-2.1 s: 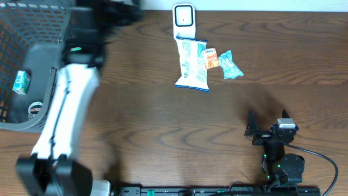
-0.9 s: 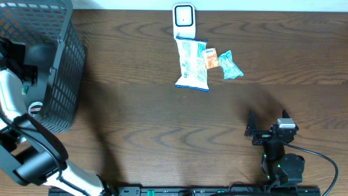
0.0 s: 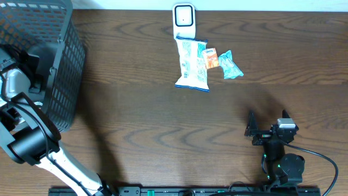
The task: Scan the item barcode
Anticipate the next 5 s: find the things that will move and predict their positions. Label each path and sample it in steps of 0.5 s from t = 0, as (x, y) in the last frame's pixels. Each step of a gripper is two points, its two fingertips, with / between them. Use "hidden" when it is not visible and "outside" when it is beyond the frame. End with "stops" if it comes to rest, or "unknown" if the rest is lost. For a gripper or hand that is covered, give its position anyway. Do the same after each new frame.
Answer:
small teal tissue pack: hidden hidden (84, 10) (185, 41) (216, 73) (215, 75) stops
robot's left gripper: (17, 82)/(33, 85) (7, 63)/(9, 63) (93, 6)/(94, 6) (190, 42)/(192, 41) (203, 58)/(219, 54) (128, 8)/outside (16, 57)/(33, 30) (12, 103)/(26, 76) (34, 113)/(44, 89) (35, 118)/(43, 94) (36, 117)/(42, 100)

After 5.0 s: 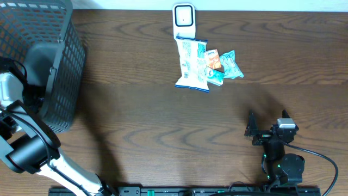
dark packet with round white label: hidden hidden hidden hidden hidden (185, 45) (194, 58) (202, 69) stops
robot's left gripper: (36, 117)/(42, 100) (33, 123)/(42, 101) (33, 117)/(39, 104) (5, 74)/(11, 57) (105, 22)/(116, 11) (194, 54)/(209, 51) (177, 53)/(201, 50) (98, 60)/(127, 51) (56, 74)/(84, 57) stops

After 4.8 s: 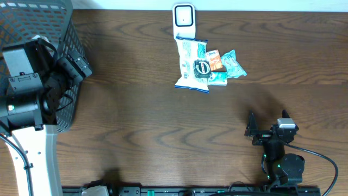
crinkled teal pouch: (233, 65) (233, 65) (233, 65) (233, 65) (233, 65) (233, 65) hidden hidden (233, 65) (236, 64) (252, 59)
robot's right gripper: (252, 111)/(281, 110) (252, 111)/(281, 110) (243, 112)/(268, 106) (269, 120)/(285, 103) (242, 60)/(267, 49) (169, 84)/(185, 72) (172, 86)/(190, 77) (181, 75)/(184, 74) (185, 61)/(185, 61) (193, 64)/(193, 64) (203, 72)/(203, 72)

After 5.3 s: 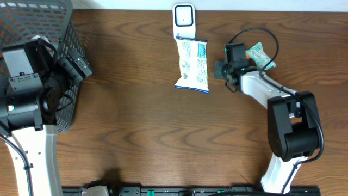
large white snack bag with blue edges: (192, 65) (192, 65) (192, 65) (192, 65) (192, 65) (194, 64) (202, 62) (179, 63) (179, 77) (188, 80) (198, 79)
robot's right gripper: (220, 68)/(220, 68) (184, 61)/(204, 60) (170, 61)/(195, 57) (168, 46)/(193, 38) (176, 62)/(196, 55) (178, 65)/(197, 57) (197, 65)/(202, 63) (174, 63)/(174, 63) (175, 80)/(177, 81) (213, 63)/(221, 64) (193, 74)/(197, 73)

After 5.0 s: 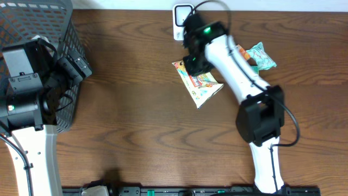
large white snack bag with blue edges: (198, 79) (201, 81) (205, 83) (203, 82) (201, 81) (205, 82) stops
robot's right gripper: (193, 74)/(197, 73) (204, 87)/(206, 87) (200, 65)/(200, 65) (191, 73)/(191, 73) (203, 82)/(203, 82) (215, 90)/(215, 90) (201, 70)/(201, 70) (172, 84)/(172, 84) (214, 89)/(214, 89) (224, 85)/(224, 85) (197, 75)/(198, 75)

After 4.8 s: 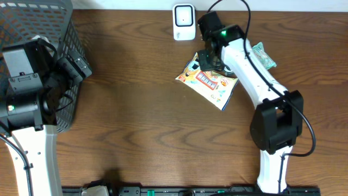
large white snack bag with blue edges: (207, 82) (207, 82) (207, 82) (207, 82) (207, 82) (204, 82) (193, 83) (183, 89) (179, 91) (179, 91) (180, 94)
robot's right gripper: (209, 66)/(210, 66) (172, 88)/(172, 88) (198, 68)/(198, 68) (197, 75)/(197, 75) (175, 85)/(175, 85) (206, 68)/(206, 68) (174, 83)/(174, 83) (176, 82)/(176, 82) (197, 104)/(197, 104) (190, 85)/(190, 85) (175, 107)/(175, 107)

